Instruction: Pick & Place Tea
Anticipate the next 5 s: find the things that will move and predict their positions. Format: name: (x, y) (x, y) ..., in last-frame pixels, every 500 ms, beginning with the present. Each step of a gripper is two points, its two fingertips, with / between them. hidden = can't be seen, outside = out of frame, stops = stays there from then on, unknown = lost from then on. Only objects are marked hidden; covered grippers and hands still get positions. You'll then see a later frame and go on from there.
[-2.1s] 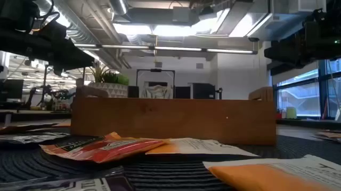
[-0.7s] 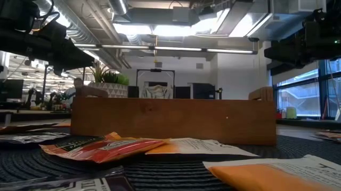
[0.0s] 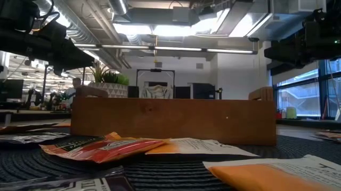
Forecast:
robot's left gripper: (94, 64)/(95, 60) (94, 64)/(95, 60) (94, 64)/(95, 60) (96, 44)/(96, 36) (92, 17)/(90, 8) outside outside outside (284, 60)/(284, 59) (283, 77)/(284, 77) (288, 182)/(288, 182)
robot's right gripper: (264, 51)/(265, 54) (265, 48)/(265, 53) (266, 51)/(267, 59) (270, 20)/(265, 43) (273, 12)/(266, 37) (271, 17)/(266, 40) outside/(268, 16) outside/(317, 19) outside outside outside

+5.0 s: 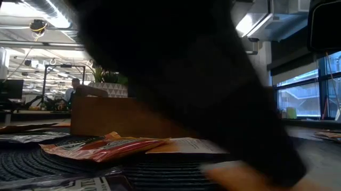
white and orange Tazo tea packet: (287, 171) (281, 172) (333, 170) (333, 170) (333, 170) (334, 171) (335, 171) (337, 172) (337, 172) (337, 172) (325, 135)
robot's left gripper: (288, 182)/(288, 182) (271, 183)/(271, 183) outside outside outside outside outside outside outside outside outside

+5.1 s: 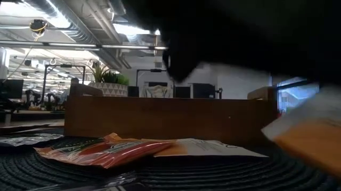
white and orange Tazo tea packet: (322, 127) (272, 41) (238, 28) (227, 53) (222, 69) (227, 78) (226, 78) (226, 78) (226, 95) (225, 101) (224, 105)
robot's right gripper: outside outside (240, 21)/(240, 21) (237, 45)/(237, 45) (234, 60)/(234, 60) (237, 65)/(237, 65) (236, 65)/(236, 65) (235, 66)/(235, 66) (236, 82)/(236, 82) (237, 81)/(234, 84) (225, 42)/(223, 47)

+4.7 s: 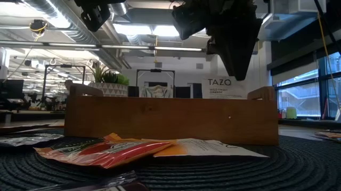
robot's left gripper: outside outside outside outside outside outside outside outside (165, 12)/(165, 12) (154, 95)/(154, 95) (164, 122)/(164, 122)
robot's right gripper: (240, 77)/(236, 80) (199, 12)/(200, 19) outside outside outside outside outside outside outside outside outside

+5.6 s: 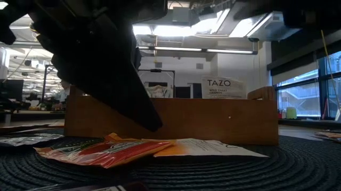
white and orange Tazo tea packet: (201, 148) (207, 141) (207, 140) (207, 138) (207, 137) (208, 135) (208, 134) (206, 131) (203, 129) (214, 92) (226, 59)
red and orange Ahmad tea packet: (106, 151) (113, 147) (113, 147) (113, 147) (113, 147) (112, 147) (112, 147) (102, 150) (92, 152) (88, 153) (88, 153)
robot's left gripper: (156, 131)/(156, 131) (151, 162)/(151, 162) (148, 166)/(148, 166) (148, 166)/(148, 166) (148, 166)/(148, 167) (149, 166)/(149, 166) (149, 166)/(149, 166) (149, 166)/(149, 166) (153, 111)/(153, 110) outside outside
robot's right gripper: outside/(235, 10) (228, 50)/(270, 100) (230, 69)/(273, 116) (227, 87)/(271, 123) (211, 93)/(259, 134) (203, 119)/(244, 152) (203, 119)/(227, 139) (218, 119)/(229, 129) (231, 127)/(233, 128) (249, 9)/(249, 10) (240, 46)/(240, 46)

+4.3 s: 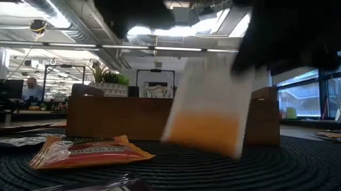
white and orange Tazo tea packet: (209, 106) (221, 72) (225, 75) (227, 91) (228, 103) (228, 107) stops
robot's left gripper: (170, 23)/(170, 22) outside outside outside outside outside (89, 23)/(88, 21) (60, 132)/(58, 132) (53, 168)/(52, 168) (51, 169)/(49, 169) (45, 173)/(43, 173)
robot's right gripper: (232, 61)/(232, 62) (251, 28)/(251, 28) (237, 64)/(237, 64) (237, 77)/(237, 77) (239, 81)/(239, 81) (237, 76)/(237, 77) outside outside (162, 5)/(167, 18) (151, 34)/(159, 47) (125, 3)/(151, 46)

